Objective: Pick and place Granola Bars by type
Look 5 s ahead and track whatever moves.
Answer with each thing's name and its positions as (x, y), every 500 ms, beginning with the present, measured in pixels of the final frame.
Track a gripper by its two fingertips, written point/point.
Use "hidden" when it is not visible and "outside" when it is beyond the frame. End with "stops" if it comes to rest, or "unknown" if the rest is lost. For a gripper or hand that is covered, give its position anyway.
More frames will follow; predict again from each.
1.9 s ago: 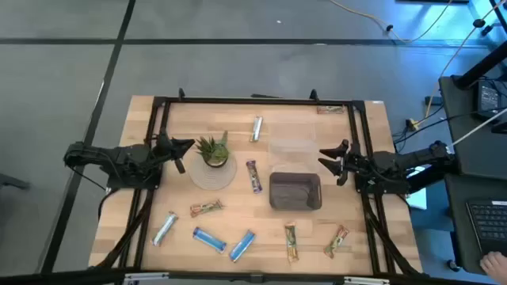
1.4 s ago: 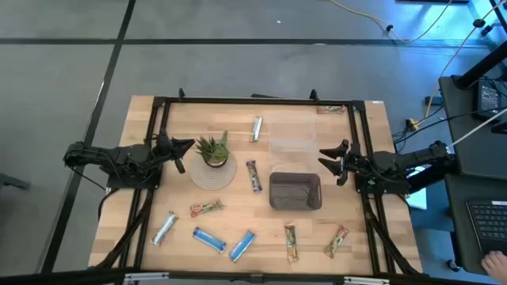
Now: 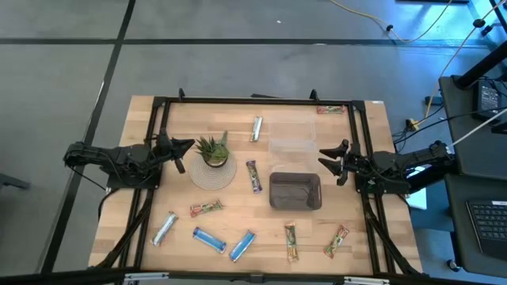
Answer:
robot's right gripper: (318, 159)/(320, 150) (318, 159)/(320, 150) (325, 143)/(328, 136) (346, 118)/(352, 112) (347, 117)/(354, 111) (347, 117)/(354, 111) (349, 115)/(356, 110) (349, 115)/(356, 110) (349, 111)/(357, 106) (366, 83)/(378, 80) (340, 82)/(352, 76)

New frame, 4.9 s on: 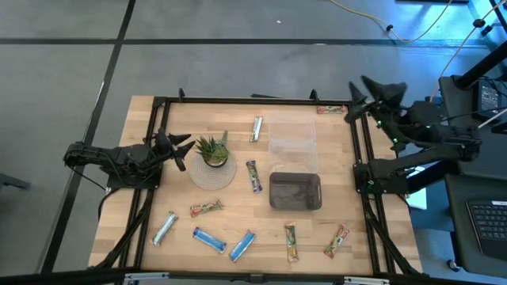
green and red granola bar: (330, 109) (330, 109) (330, 109) (330, 110) (330, 110) (330, 111) (328, 114) (327, 117) stops
robot's right gripper: (347, 83)/(359, 77) (321, 88)/(331, 85) (319, 102)/(327, 101) (322, 106)/(331, 106) (323, 109)/(332, 109) (322, 113)/(330, 111) (316, 120)/(324, 117) (318, 121)/(327, 120) (318, 112)/(325, 106) (320, 118)/(322, 110) (324, 125)/(325, 116)

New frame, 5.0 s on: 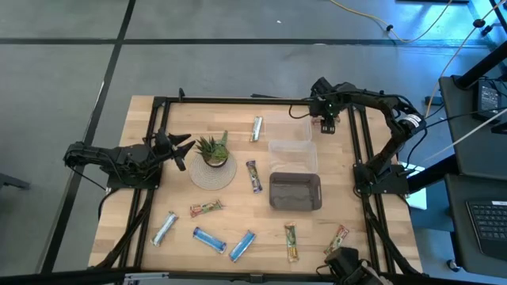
green and red granola bar: (326, 120) (326, 119) (326, 119) (325, 118) (324, 115) (324, 106) (309, 109) (290, 121) (285, 129) (285, 134) (285, 136)
robot's right gripper: (324, 125)/(325, 116) (325, 127)/(325, 118) (324, 123)/(325, 115) (323, 123)/(324, 116) (323, 123)/(324, 121) (326, 110)/(327, 108) (309, 104)/(310, 102) (285, 125)/(285, 122) (284, 134)/(284, 131) (286, 137)/(287, 134) (285, 133)/(287, 125)

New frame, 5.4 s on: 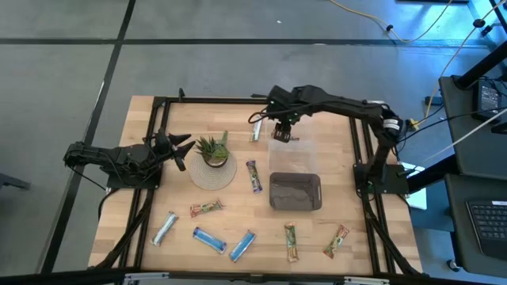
robot's right gripper: (278, 129)/(281, 121) (270, 130)/(272, 120) (271, 129)/(273, 114) (294, 146)/(299, 130) (308, 175)/(321, 163) (321, 226)/(336, 214) (323, 244)/(339, 234) (303, 249)/(318, 239) (285, 249)/(300, 241) (284, 248)/(297, 241) (287, 247)/(294, 244)

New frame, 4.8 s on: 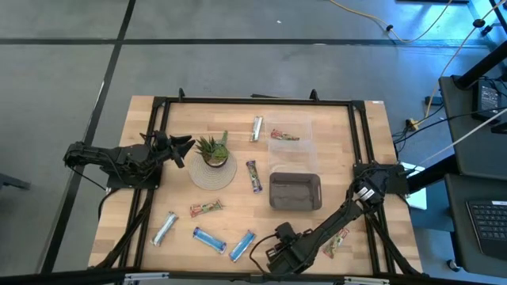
green and orange granola bar: hidden hidden (281, 222) (273, 186) (272, 150) (287, 139) (293, 151) (295, 160) (294, 162) stops
robot's right gripper: (286, 248)/(294, 244) (288, 249)/(293, 246) (278, 238)/(282, 234) (274, 192)/(277, 187) (271, 154)/(273, 148) (288, 142)/(288, 137) (293, 158)/(293, 153) (293, 163)/(293, 158) (294, 163)/(293, 156) (284, 149)/(287, 137) (259, 153)/(264, 137)

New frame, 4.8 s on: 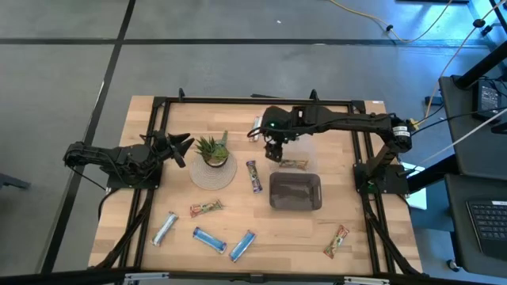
robot's right gripper: (265, 149)/(269, 135) (256, 157)/(260, 139) (242, 166)/(246, 148) (246, 177)/(253, 161) (251, 181)/(258, 165) (251, 187)/(254, 170) (252, 192)/(250, 176) (253, 194)/(247, 181) (248, 192)/(246, 177) (250, 194)/(249, 181) (250, 190)/(250, 185)

